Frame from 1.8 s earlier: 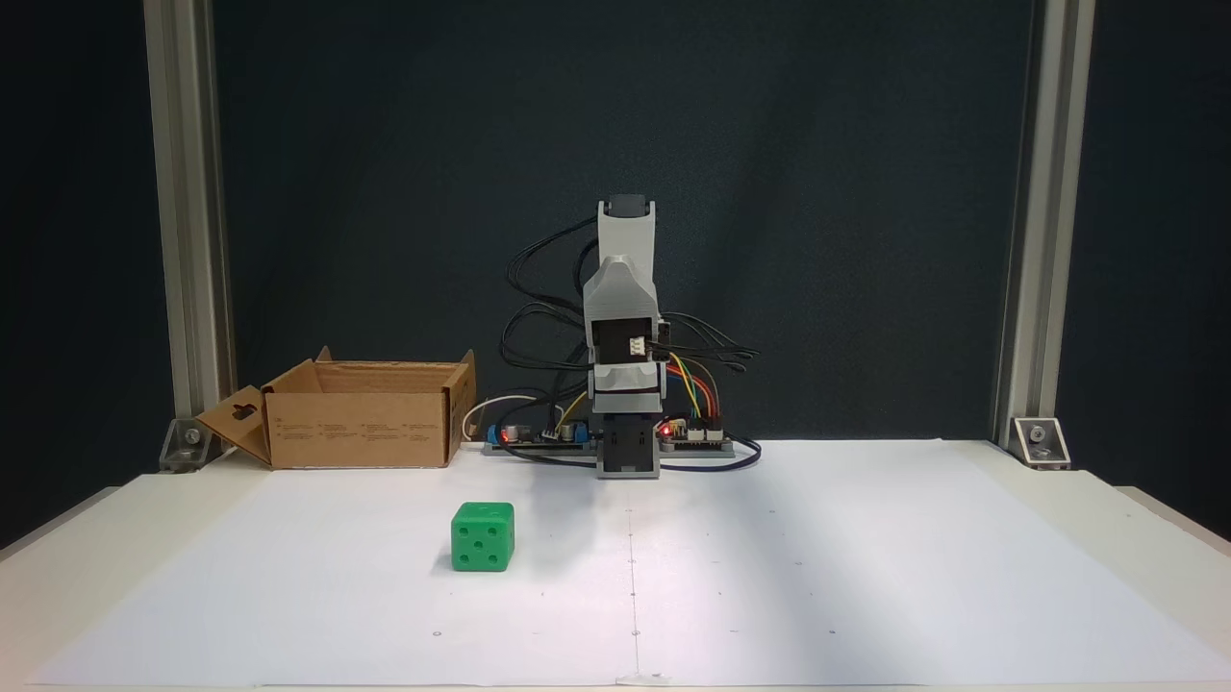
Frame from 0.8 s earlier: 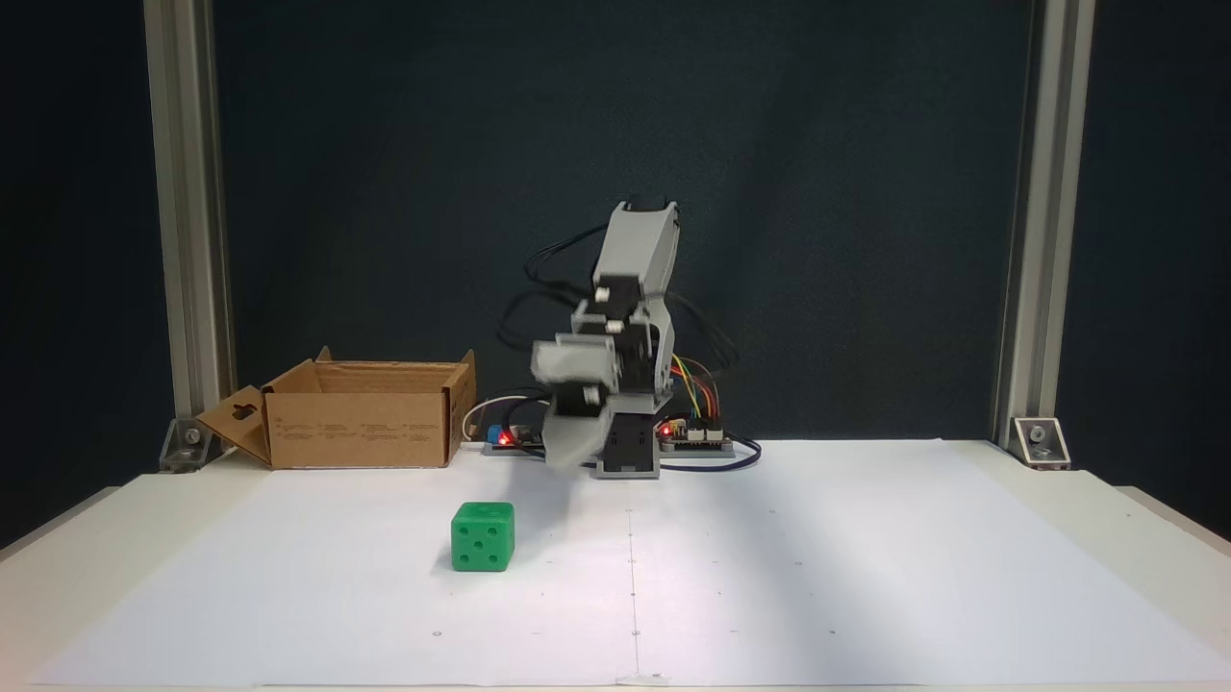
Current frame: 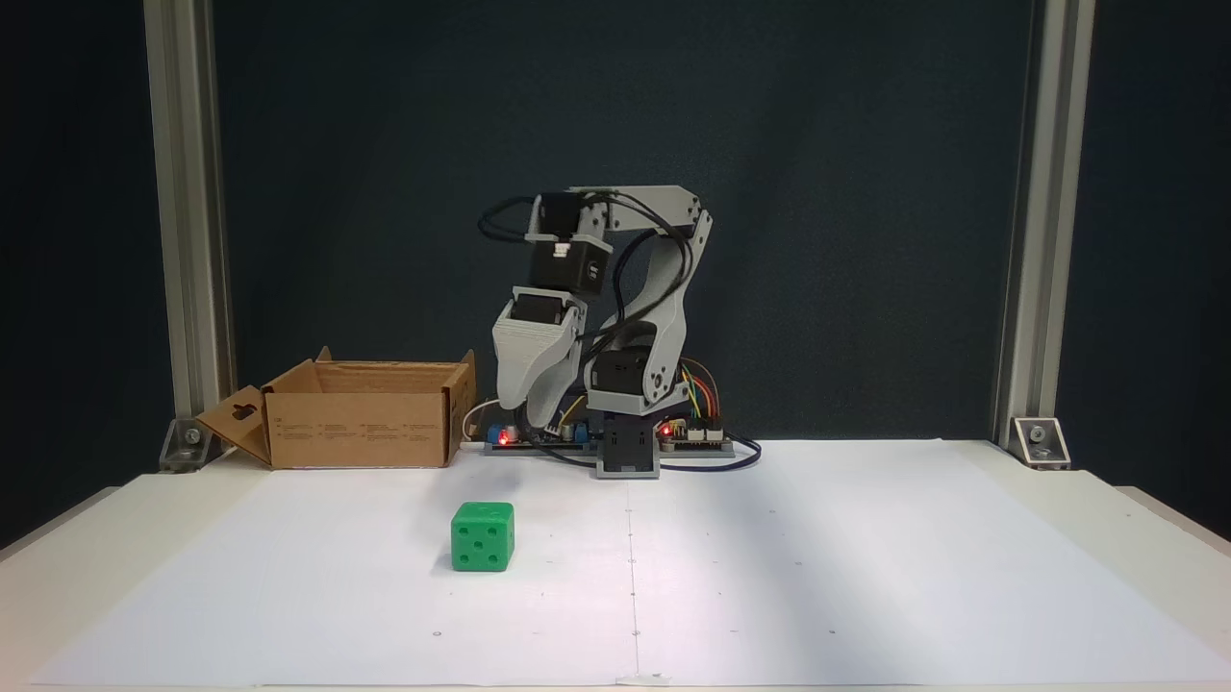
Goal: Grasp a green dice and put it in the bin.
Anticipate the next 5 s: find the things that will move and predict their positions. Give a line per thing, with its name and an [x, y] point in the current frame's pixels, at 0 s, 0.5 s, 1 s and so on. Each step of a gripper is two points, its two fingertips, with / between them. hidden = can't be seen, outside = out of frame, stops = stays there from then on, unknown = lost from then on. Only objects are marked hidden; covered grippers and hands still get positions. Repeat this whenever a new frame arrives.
gripper: [508, 415]/[535, 422] [509, 371]/[530, 373] [495, 378]/[514, 377] [508, 397]/[518, 393] [489, 425]/[503, 413] [472, 437]/[503, 422] [472, 482]/[502, 455] [467, 483]/[499, 456] [465, 510]/[496, 483] [465, 537]/[495, 505] [470, 556]/[500, 519]

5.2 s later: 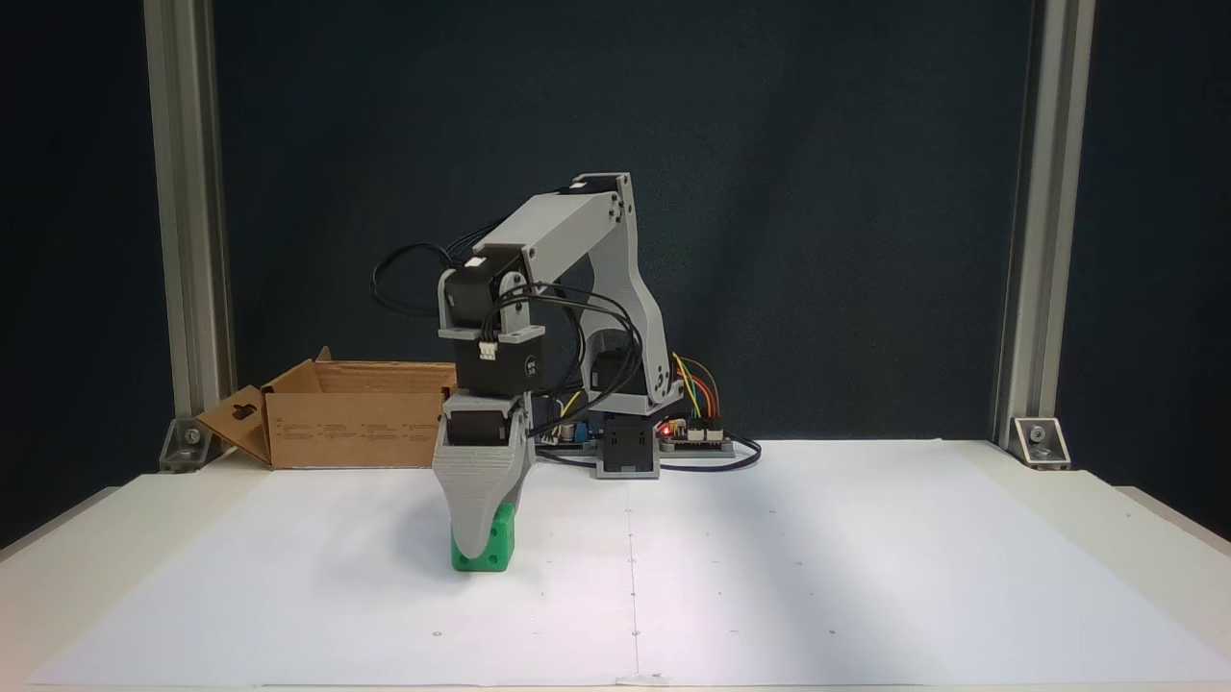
green dice: [483, 536] [483, 536] [483, 536] [470, 480] [454, 410] [439, 340] [402, 349] [365, 358] [355, 377] [360, 381] hidden
gripper: [479, 567]/[507, 526] [472, 571]/[501, 534] [481, 570]/[503, 541] [487, 564]/[502, 544] [468, 478]/[485, 471] [423, 355]/[445, 365] [344, 291]/[375, 308] [315, 329]/[348, 340] [324, 378]/[355, 385] [328, 381]/[360, 388] [313, 371]/[362, 381]

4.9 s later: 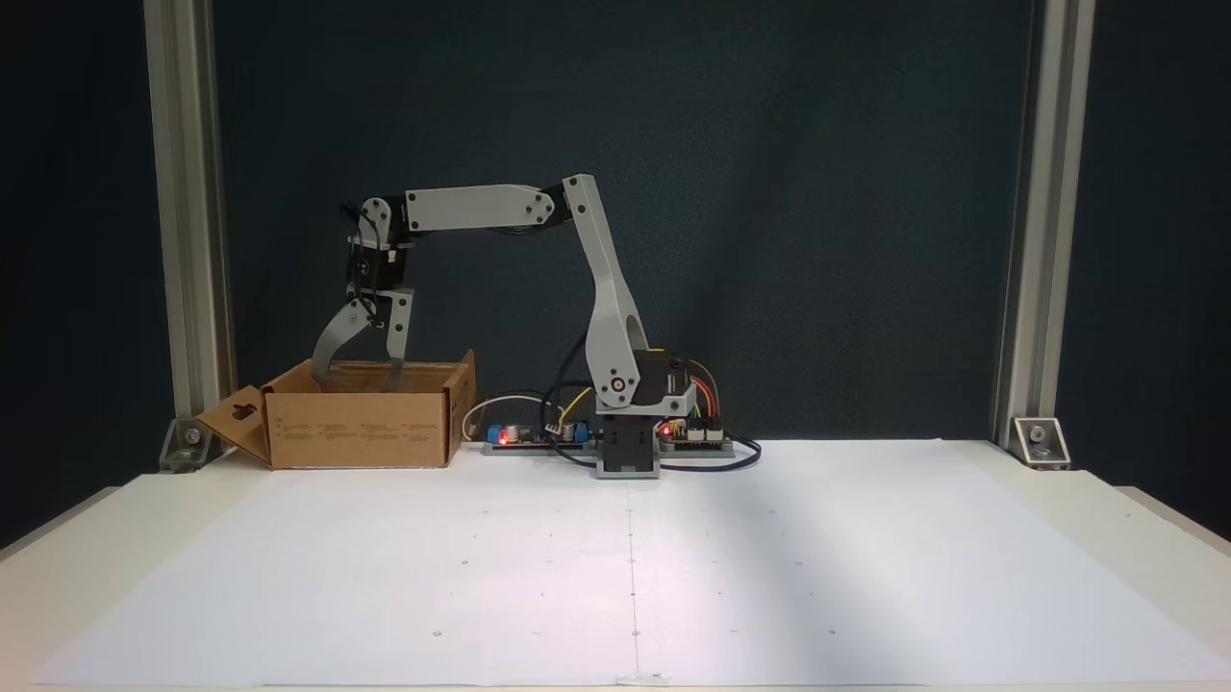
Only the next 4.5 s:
gripper: [314, 377]/[364, 386] [297, 276]/[342, 304] [280, 227]/[348, 281] [481, 270]/[513, 328] [617, 276]/[620, 347] [617, 277]/[619, 360] [618, 262]/[619, 351] [607, 283]/[608, 371] [622, 247]/[621, 334] [623, 258]/[623, 345]

